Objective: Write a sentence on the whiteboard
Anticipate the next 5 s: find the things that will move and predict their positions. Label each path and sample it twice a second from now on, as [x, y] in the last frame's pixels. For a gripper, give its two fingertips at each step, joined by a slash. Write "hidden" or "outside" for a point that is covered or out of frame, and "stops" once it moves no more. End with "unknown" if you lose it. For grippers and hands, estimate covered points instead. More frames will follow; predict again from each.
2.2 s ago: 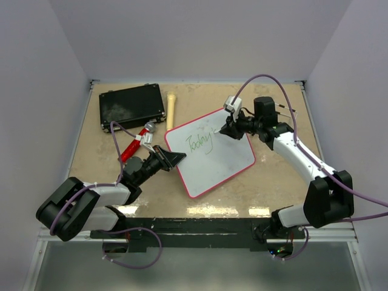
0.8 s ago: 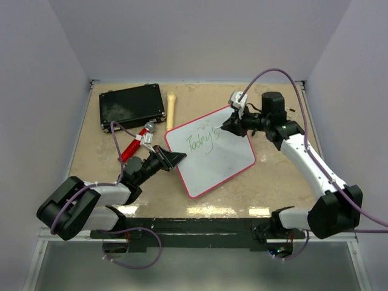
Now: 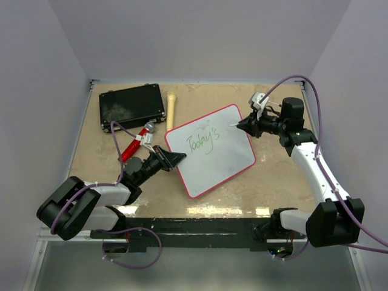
white marker with green ink: [239, 125] [238, 127] [238, 129] [236, 130] [234, 128] [233, 127] [234, 131] [235, 126] [236, 132] [231, 136] [235, 129]
robot's right gripper: [238, 125]/[239, 123] [236, 128]/[237, 126] [236, 130]/[237, 128] [235, 131]/[236, 129] [231, 128]/[232, 126] [231, 127]/[232, 125] [232, 132]/[233, 130] [234, 126]/[235, 124] [234, 131]/[235, 130] [229, 138]/[230, 136] [237, 123]/[238, 121]

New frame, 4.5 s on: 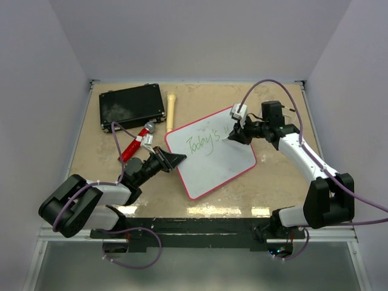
white marker with green ink: [230, 136] [236, 128] [237, 125] [239, 125] [240, 126] [240, 123] [241, 123] stops
robot's right gripper: [229, 136]/[230, 135] [237, 123]/[238, 121] [236, 125]/[237, 124] [237, 124]/[239, 122] [236, 128]/[237, 127] [238, 123]/[239, 121] [240, 122]/[242, 120] stops

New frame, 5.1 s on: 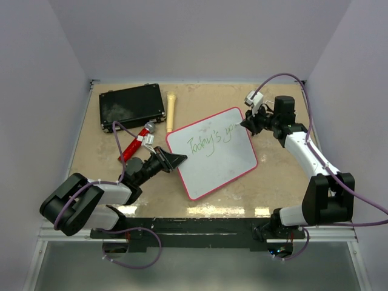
white marker with green ink: [243, 124] [243, 124] [247, 124] [250, 119] [253, 121] [251, 124] [250, 123] [250, 124] [249, 125] [249, 126] [251, 119]
robot's right gripper: [242, 123]/[243, 121] [242, 123]/[243, 122] [246, 123]/[248, 122] [247, 119]/[248, 118] [252, 120]/[253, 118] [250, 124]/[251, 122] [248, 123]/[250, 122] [246, 120]/[247, 119] [246, 123]/[248, 121] [247, 126]/[248, 124] [249, 118]/[250, 117]

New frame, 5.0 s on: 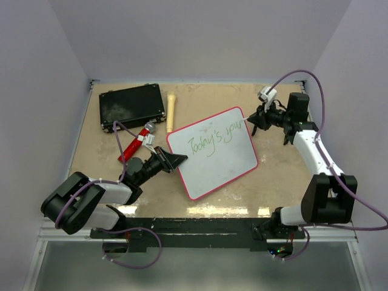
red-framed whiteboard: [212, 153] [210, 149] [207, 140] stops
white marker with green ink: [251, 119] [228, 133] [216, 148] [215, 153] [214, 155] [213, 157] [211, 160] [205, 155] [202, 151] [202, 154] [204, 159]
robot's left gripper: [186, 156]/[187, 156] [184, 153]/[184, 153] [184, 145]/[184, 145] stops
robot's right gripper: [248, 118]/[250, 117] [226, 133]/[227, 131] [215, 149]/[215, 147] [213, 154]/[213, 151] [212, 156]/[212, 154] [209, 160]/[209, 157] [209, 161]/[209, 158] [200, 153]/[200, 150] [199, 152]/[199, 149] [199, 153]/[199, 150] [202, 160]/[202, 158]

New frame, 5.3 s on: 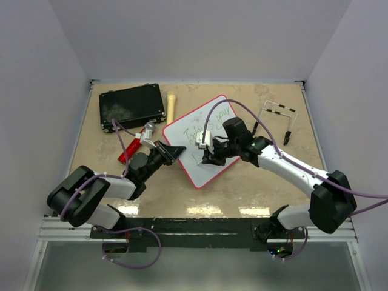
white marker with green ink: [205, 161] [203, 158] [203, 163] [204, 160] [205, 161] [209, 153] [208, 154] [207, 157] [208, 157] [209, 153] [209, 153]
robot's right gripper: [203, 161]/[203, 159] [201, 157]/[201, 155] [201, 164]/[201, 162] [202, 159]/[203, 157] [204, 161]/[204, 159] [207, 153]/[208, 151] [206, 154]/[206, 152] [204, 157]/[204, 155] [206, 158]/[207, 156] [207, 152]/[207, 150] [207, 153]/[207, 151]

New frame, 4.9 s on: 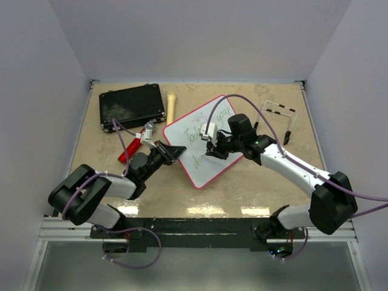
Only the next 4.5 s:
white marker with green ink: [209, 153] [209, 154] [209, 154] [210, 155] [211, 153] [211, 151] [212, 154] [213, 153] [212, 150] [214, 162]
robot's right gripper: [207, 153]/[207, 151] [207, 152]/[207, 150] [207, 152]/[208, 150] [209, 155]/[209, 153] [211, 149]/[212, 147] [209, 151]/[210, 149] [210, 154]/[211, 152] [211, 153]/[211, 150] [211, 149]/[211, 146] [213, 162]/[213, 159]

